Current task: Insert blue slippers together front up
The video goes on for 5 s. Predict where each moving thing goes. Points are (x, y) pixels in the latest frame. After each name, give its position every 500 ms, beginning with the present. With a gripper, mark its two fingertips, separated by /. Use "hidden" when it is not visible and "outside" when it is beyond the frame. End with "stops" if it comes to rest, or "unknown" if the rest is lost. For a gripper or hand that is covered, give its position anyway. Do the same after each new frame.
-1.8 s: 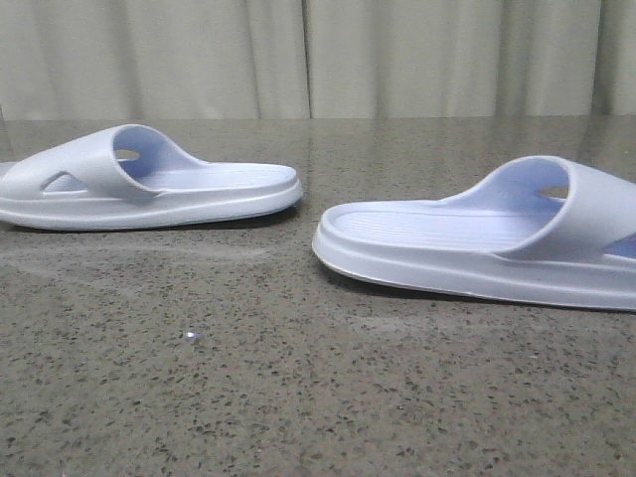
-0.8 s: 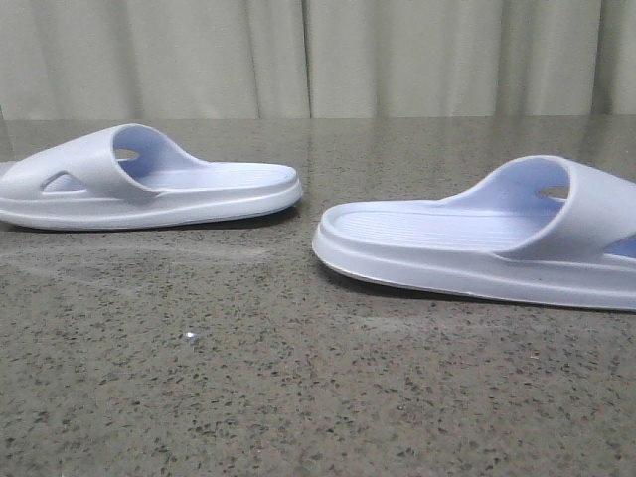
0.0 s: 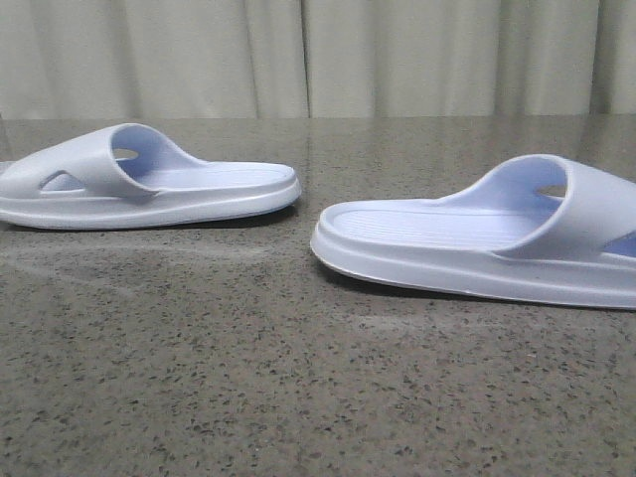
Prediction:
light blue slipper: (142, 187) (142, 187) (142, 187) (142, 187) (142, 187) (142, 187) (142, 187) (143, 187) (149, 180) (158, 150) (167, 119)
light blue slipper: (513, 243) (513, 243) (513, 243) (509, 240) (503, 235) (496, 230) (495, 229) (495, 225) (494, 196) (478, 124) (462, 52)
left gripper: outside outside outside outside outside outside outside (10, 164)/(0, 189) (18, 149)/(1, 171) (29, 122)/(5, 143) (41, 94)/(10, 115)

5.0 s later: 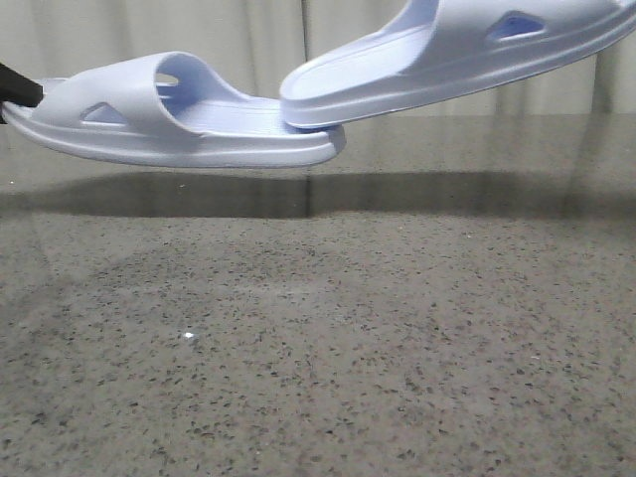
light blue slipper: (167, 119) (176, 95) (166, 108) (148, 125) (164, 101) (178, 132) (192, 163) (185, 178) (193, 185) stops
light blue slipper: (462, 52) (369, 70) (303, 91) (245, 101) (269, 71) (281, 99) (292, 127) (288, 146) (281, 127) stops
left gripper: (41, 94)/(10, 115) (47, 64)/(19, 86) (44, 63)/(16, 84) (37, 68)/(9, 89) (39, 53)/(13, 77) (55, 93)/(27, 113) (71, 133)/(40, 150) (66, 145)/(30, 161) (52, 72)/(6, 94) outside outside
right gripper: outside (503, 59)/(537, 77) (434, 93)/(462, 113) (357, 93)/(384, 109) (393, 54)/(409, 91) (448, 31)/(461, 62) (504, 9)/(512, 33) (525, 2)/(534, 27) (526, 4)/(535, 30) outside outside

